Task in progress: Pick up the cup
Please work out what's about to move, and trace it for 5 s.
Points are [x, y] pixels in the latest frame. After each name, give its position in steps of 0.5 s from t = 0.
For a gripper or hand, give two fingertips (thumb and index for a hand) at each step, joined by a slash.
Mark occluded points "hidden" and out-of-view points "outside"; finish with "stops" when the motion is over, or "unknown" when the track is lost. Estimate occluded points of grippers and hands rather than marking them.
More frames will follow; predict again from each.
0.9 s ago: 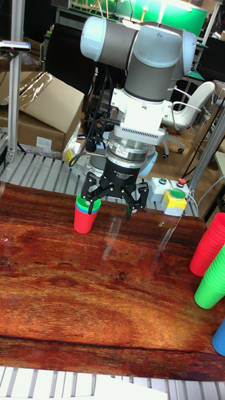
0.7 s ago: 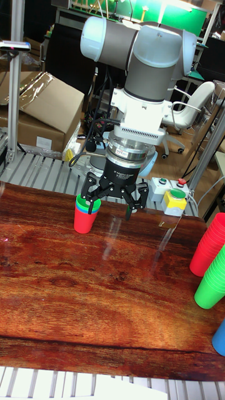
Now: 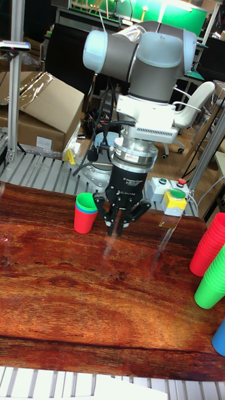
black two-finger gripper: [110, 235]/[119, 236] [91, 221]/[96, 222] [80, 212]/[84, 213] [71, 204]/[78, 205] [69, 201]/[78, 202] [74, 202]/[82, 202] [75, 202]/[82, 203] [75, 203]/[79, 204] [76, 203]/[80, 204] [78, 203]/[81, 204] [80, 203]/[83, 203]

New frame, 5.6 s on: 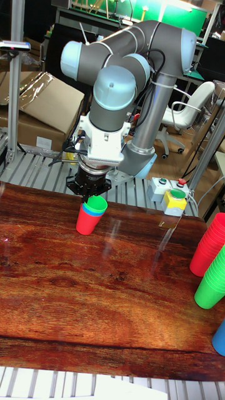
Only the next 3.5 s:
green plastic cup: [92, 213] [94, 213] [96, 212] [99, 204] [101, 196] [101, 192] [102, 189] [101, 187]
blue plastic cup: [91, 215] [93, 215] [95, 214] [98, 206] [100, 198] [100, 207] [99, 216] [119, 239]
red plastic cup: [89, 218] [91, 219] [93, 220] [93, 220] [93, 220] [95, 221] [97, 222] [118, 242]
black two-finger gripper: [83, 202]/[86, 203] [85, 203]/[88, 203] [86, 202]/[89, 203] [88, 194]/[91, 194] [90, 186]/[93, 186] [90, 183]/[94, 183] [91, 179]/[95, 180] [91, 178]/[94, 178]
human hand: outside outside outside outside [136, 208]/[127, 198] [126, 213]/[120, 205] [117, 217]/[113, 211] [132, 232]/[125, 231]

